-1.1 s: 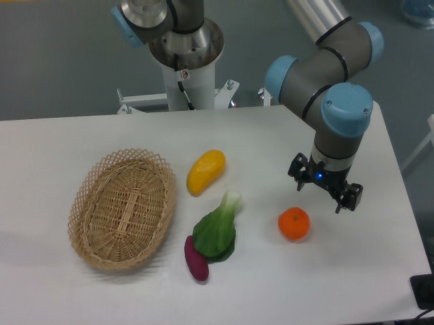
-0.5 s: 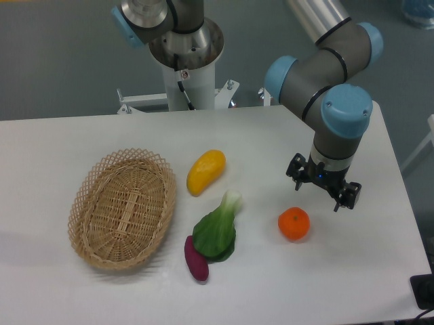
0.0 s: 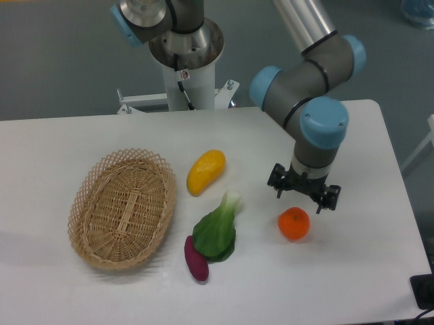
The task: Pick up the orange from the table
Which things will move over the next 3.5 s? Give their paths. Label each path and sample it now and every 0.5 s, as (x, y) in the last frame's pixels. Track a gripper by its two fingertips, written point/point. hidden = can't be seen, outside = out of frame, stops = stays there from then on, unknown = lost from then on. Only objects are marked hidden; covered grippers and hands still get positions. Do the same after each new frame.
orange: (294, 223) (294, 223) (293, 225) (292, 226) (302, 226) (308, 217) (312, 217) (314, 218)
gripper: (316, 210)/(280, 196) (309, 219)/(274, 206) (310, 223)/(276, 210) (302, 229)/(283, 223) (312, 233)/(294, 227) (319, 220)/(300, 212) (323, 222)/(302, 213) (325, 224)/(305, 214)

